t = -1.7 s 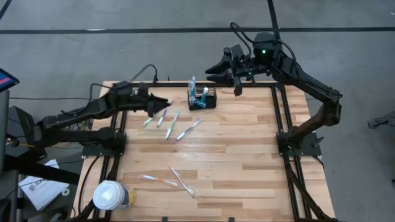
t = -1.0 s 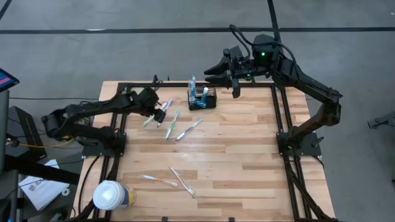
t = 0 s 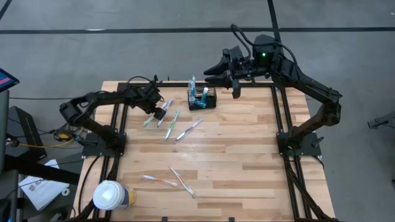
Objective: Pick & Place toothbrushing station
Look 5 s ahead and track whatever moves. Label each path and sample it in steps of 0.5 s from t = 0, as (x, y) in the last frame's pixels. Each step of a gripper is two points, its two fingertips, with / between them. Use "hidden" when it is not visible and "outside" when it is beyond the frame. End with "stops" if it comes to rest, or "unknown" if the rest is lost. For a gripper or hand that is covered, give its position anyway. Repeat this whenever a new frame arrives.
pale green wrapped toothbrush: (155, 115) (153, 113) (160, 97) (169, 78) (181, 77) (192, 86) (193, 85) (193, 91) (191, 93) stops
robot's left gripper: (155, 111)/(161, 115) (154, 109)/(158, 111) (161, 106)/(161, 106) (169, 73)/(169, 73) (181, 77)/(181, 77) (192, 84)/(192, 84) (191, 82)/(191, 82) (195, 88)/(195, 88) (188, 93)/(188, 93) (187, 96)/(187, 96) (191, 97)/(191, 97)
robot's right gripper: (205, 79)/(204, 74) (205, 78)/(204, 73) (205, 78)/(204, 72) (205, 77)/(204, 72) (205, 76)/(205, 70) (206, 81)/(205, 76) (207, 83)/(205, 78) (207, 86)/(206, 81) stops

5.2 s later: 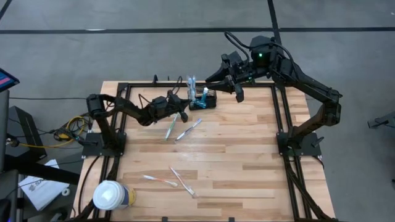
green wrapped toothbrush: (172, 125) (172, 125) (172, 125) (172, 125) (172, 125) (172, 125) (173, 122) (177, 104) (181, 86) (186, 83) (190, 86)
robot's left gripper: (192, 101)/(192, 101) (194, 103)/(195, 105) (192, 95)/(196, 103) (178, 95)/(183, 100) (169, 114)/(174, 116) (171, 118)/(177, 121) (174, 117)/(179, 119) (182, 113)/(182, 113) (183, 78)/(183, 78) (182, 72)/(182, 72) (189, 77)/(189, 77)
robot's right gripper: (207, 87)/(206, 82) (208, 87)/(206, 82) (207, 86)/(206, 80) (208, 76)/(206, 71) (208, 68)/(207, 62) (208, 67)/(207, 61) (209, 69)/(207, 63) (210, 67)/(208, 61) (214, 66)/(212, 59) (213, 67)/(212, 61) (213, 70)/(211, 65)

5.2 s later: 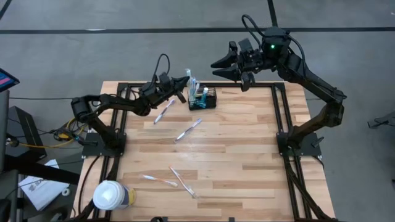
green wrapped toothbrush: (191, 86) (194, 90) (195, 92) stops
robot's left gripper: (190, 77)/(190, 77) (195, 85)/(195, 85) (198, 94)/(198, 94) (199, 96)/(200, 98) (193, 84)/(197, 90) (179, 83)/(181, 88) (161, 106)/(166, 109) (167, 101)/(171, 105) (167, 105)/(171, 109) (166, 107)/(171, 111) (159, 109)/(164, 112)
robot's right gripper: (213, 72)/(211, 67) (213, 74)/(211, 68) (213, 74)/(211, 69) (213, 74)/(211, 68) (213, 70)/(212, 64) (214, 69)/(212, 63) (208, 82)/(208, 77) (207, 78)/(207, 72) stops

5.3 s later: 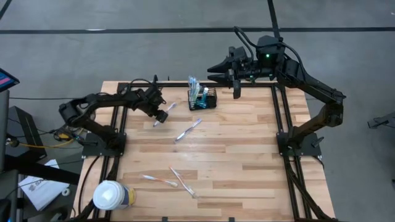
purple wrapped toothbrush: (165, 115) (166, 114) (169, 100) (168, 74) (172, 66) (187, 67) (193, 67) (194, 69) (196, 70) (216, 65) (220, 67)
robot's left gripper: (159, 114)/(164, 117) (160, 118)/(162, 119) (172, 106)/(172, 107) (162, 74)/(162, 74) (180, 74)/(180, 74) (194, 76)/(194, 77) (194, 77)/(194, 77) (195, 77)/(195, 77) (196, 79)/(196, 80) (190, 68)/(192, 73) (187, 64)/(189, 69)
robot's right gripper: (208, 77)/(208, 71) (208, 79)/(207, 73) (207, 76)/(207, 70) (207, 60)/(208, 55) (193, 60)/(193, 55) (193, 60)/(193, 54) (193, 60)/(193, 56) (193, 61)/(193, 58) (193, 60)/(193, 60) (216, 50)/(216, 50) (212, 59)/(212, 59)

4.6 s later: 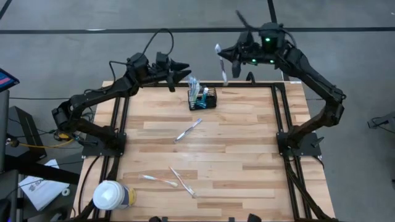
purple wrapped toothbrush: (222, 64) (219, 68) (217, 72) (213, 74) (209, 74) (210, 75) (210, 75) (210, 76) (211, 80) (214, 85) (213, 88)
robot's right gripper: (218, 53)/(218, 53) (215, 57)/(215, 57) (218, 63)/(218, 63) (213, 64)/(213, 64) (209, 64)/(209, 64) (210, 65)/(210, 65) (210, 64)/(210, 64) (208, 67)/(208, 67) (211, 73)/(211, 73) (215, 78)/(215, 78) (217, 75)/(217, 75)

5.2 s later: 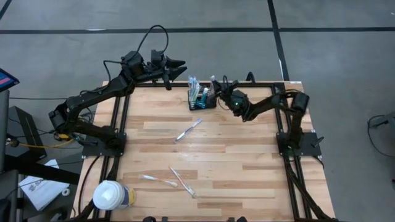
purple wrapped toothbrush: (188, 130) (188, 130) (188, 130) (188, 130) (188, 130) (188, 130) (188, 130) (188, 130) (188, 130) (193, 134) (192, 97)
robot's left gripper: (185, 63)/(187, 67) (185, 66)/(187, 71) (185, 66)/(187, 71) (185, 66)/(187, 70) (185, 66)/(187, 70) (186, 72)/(187, 76) (186, 110)/(189, 114) (177, 132)/(181, 136) (180, 133)/(184, 136) (186, 141)/(187, 141) (194, 115)/(194, 116)
robot's right gripper: (213, 80)/(213, 80) (209, 81)/(209, 81) (210, 80)/(210, 80) (208, 82)/(210, 80) (207, 80)/(212, 76) (224, 72)/(230, 66) (227, 79)/(232, 71) (234, 78)/(240, 68) (243, 75)/(248, 66) (242, 74)/(248, 65) (250, 61)/(254, 54)

